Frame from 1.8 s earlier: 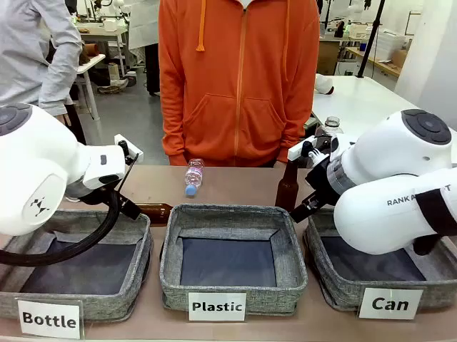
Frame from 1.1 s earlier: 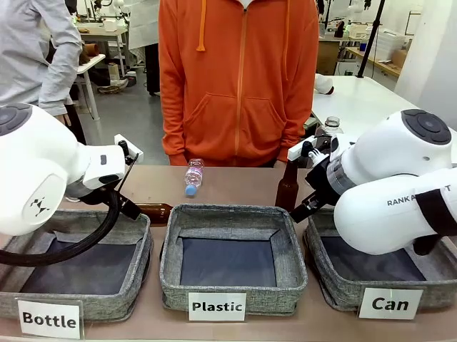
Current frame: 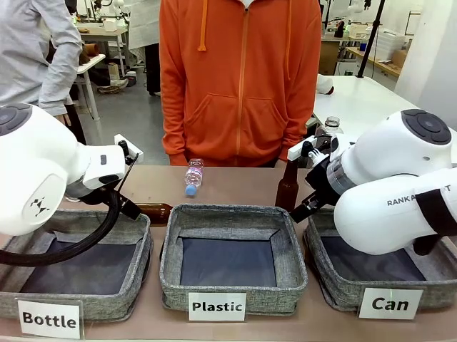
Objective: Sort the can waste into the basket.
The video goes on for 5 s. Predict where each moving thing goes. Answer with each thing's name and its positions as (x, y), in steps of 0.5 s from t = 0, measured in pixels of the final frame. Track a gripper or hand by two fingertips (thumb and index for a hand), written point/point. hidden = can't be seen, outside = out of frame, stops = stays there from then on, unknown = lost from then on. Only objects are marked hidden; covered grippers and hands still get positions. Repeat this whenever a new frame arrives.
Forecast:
brown glass bottle: (157, 213) (157, 213) (157, 213) (157, 213) (157, 213) (157, 213) (158, 200) (153, 189) (137, 181) (121, 174) (100, 216)
hand on the left: outside outside outside outside outside (164, 192)/(155, 204) (162, 186)/(157, 202) (156, 179)/(151, 196) (142, 169)/(134, 184) (128, 159)/(116, 172) (116, 201)/(90, 214)
robot's left gripper: (137, 217)/(112, 201) (143, 209)/(118, 193) (64, 153)/(56, 153) outside outside outside outside outside outside outside outside
robot's right gripper: (316, 200)/(292, 217) (312, 191)/(288, 205) (388, 174)/(370, 165) outside outside outside outside outside/(445, 171) outside/(443, 178) (434, 176)/(424, 192) (413, 179)/(405, 193)

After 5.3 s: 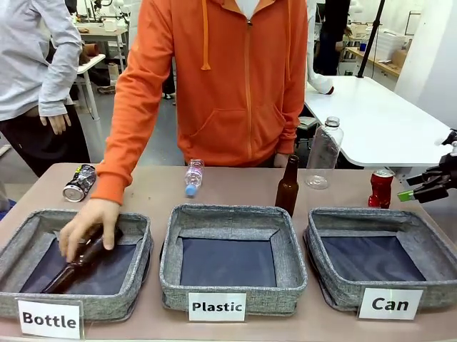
brown glass bottle: (85, 261) (96, 261) stops
brown glass bottle: (287, 190) (287, 190) (287, 190) (287, 190) (287, 190) (287, 190) (287, 190) (287, 190) (274, 173) (258, 152) (243, 131)
crushed red can: (381, 190) (381, 190) (381, 190) (381, 190) (381, 190) (381, 190) (383, 187) (395, 174) (397, 185) (397, 202) (387, 225)
hand on the left: (109, 248)/(71, 260) (138, 187)/(119, 191) (169, 148)/(164, 151) outside outside outside outside outside outside outside (221, 128)/(223, 147)
hand on the right: (275, 169)/(279, 177) (271, 171)/(276, 179) (267, 173)/(272, 181) (268, 172)/(273, 180) outside (269, 167)/(272, 176) (259, 154)/(260, 163) (273, 172)/(288, 192) (268, 167)/(273, 179) (257, 157)/(248, 155) (237, 128)/(233, 135)
robot's right gripper: (407, 184)/(399, 197) (395, 183)/(387, 196) (391, 184)/(383, 196) (388, 181)/(380, 193) (380, 182)/(373, 193) (372, 185)/(369, 191) (369, 188)/(367, 192) (377, 177)/(375, 181) (419, 177)/(421, 182) (382, 204)/(385, 212) (385, 207)/(393, 223)

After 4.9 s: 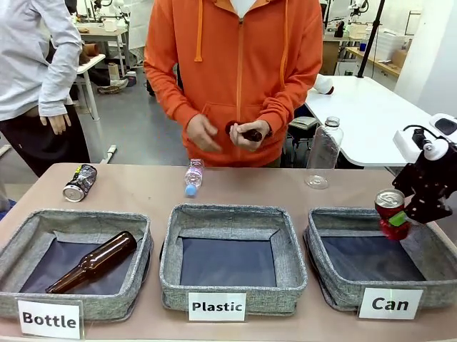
brown glass bottle: (243, 132) (243, 126) (232, 133) (184, 148) (74, 212) (54, 256) (60, 257) (67, 260) (71, 263) stops
crushed red can: (393, 214) (365, 266) stops
hand on the left: (216, 131)/(221, 149) (240, 116)/(234, 140) (239, 124)/(224, 144) (199, 139)/(176, 158) (103, 198)/(68, 199) (83, 247)/(49, 245) (120, 193)/(101, 194) outside outside outside outside
hand on the right: (238, 129)/(233, 135) (236, 125)/(231, 133) (243, 133)/(238, 148) (279, 170)/(284, 179) (276, 170)/(281, 179) (276, 167)/(281, 175) (273, 171)/(278, 179) (269, 172)/(275, 181) stops
robot's right gripper: (385, 202)/(396, 225) (386, 200)/(398, 226) (384, 197)/(392, 216) (392, 179)/(407, 162) (399, 165)/(416, 136) (398, 169)/(415, 142) stops

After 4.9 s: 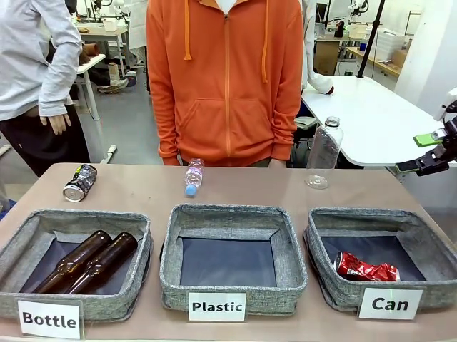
crushed black can: (80, 182) (80, 182) (80, 182) (80, 182) (80, 182) (80, 182) (80, 182) (78, 182) (77, 180) (54, 170) (27, 176)
small plastic bottle with blue cap: (193, 177) (193, 177) (193, 177) (193, 177) (198, 170) (212, 156) (221, 173) (225, 229) (246, 261) (255, 270) (254, 270)
hand on the left: outside outside outside (207, 168)/(198, 174) (209, 166)/(194, 178) (214, 148)/(206, 172) (220, 155)/(207, 188) (205, 176)/(187, 211) (209, 156)/(199, 170) outside outside
hand on the right: (269, 172)/(274, 180) (270, 172)/(275, 180) (273, 172)/(278, 180) (278, 172)/(283, 180) (280, 172)/(284, 180) (280, 172)/(285, 180) (282, 171)/(286, 180) (280, 170)/(285, 179) (272, 171)/(277, 180) stops
robot's left gripper: outside outside (69, 151)/(48, 160) (70, 157)/(38, 155) (74, 159)/(43, 158) (95, 169)/(66, 167) (93, 187)/(64, 185) (79, 192)/(74, 192) (86, 192)/(72, 191) (71, 172)/(59, 170) (8, 215)/(10, 208)

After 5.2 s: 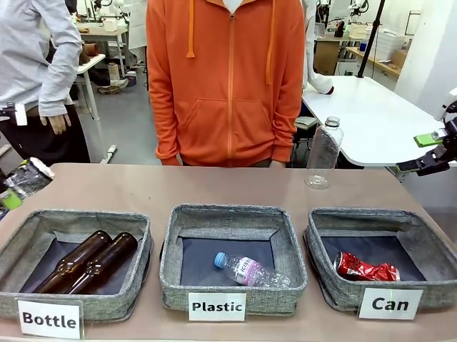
crushed black can: (19, 185) (131, 181) (244, 178) (333, 191) (407, 215) (403, 252) (396, 248) stops
small plastic bottle with blue cap: (253, 272) (253, 272) (253, 272) (253, 271) (253, 271) (253, 271) (253, 271) (253, 271) (264, 259) (265, 254) (265, 253)
large clear plastic bottle: (324, 154) (324, 154) (324, 154) (310, 148) (287, 137) (258, 150) (253, 178) (237, 220) (228, 258) (229, 264) (230, 264)
hand on the right: (270, 172)/(275, 181) (288, 161)/(304, 168) (307, 150)/(333, 154) (300, 143)/(323, 149) (276, 137)/(286, 150) (268, 143)/(263, 166) (264, 166)/(253, 190) (247, 204)/(246, 224) (245, 215)/(248, 242) (262, 188)/(248, 216) (262, 160)/(254, 174)
robot's left gripper: (14, 208)/(15, 202) (50, 198)/(49, 191) (219, 191)/(217, 174) (356, 209)/(355, 190) (417, 232)/(414, 213) (418, 251)/(411, 219) (417, 250)/(409, 214) (414, 248)/(407, 212) (412, 247)/(404, 212) (411, 239)/(402, 204) (369, 198)/(358, 168)
robot's right gripper: (398, 169)/(416, 142) (398, 169)/(415, 142) (447, 166)/outside outside outside outside outside outside outside outside outside

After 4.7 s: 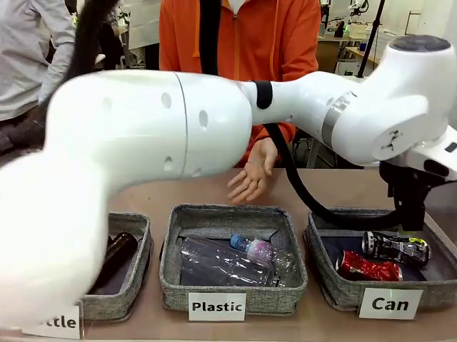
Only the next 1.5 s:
hand on the right: (269, 175)/(248, 200) (258, 150)/(258, 156) outside outside
robot's left gripper: (406, 231)/(396, 197) (321, 175)/(310, 150) (166, 141)/(155, 135) (31, 162)/(51, 179)
robot's right gripper: outside outside (382, 166)/(399, 139) (350, 159)/(360, 127)

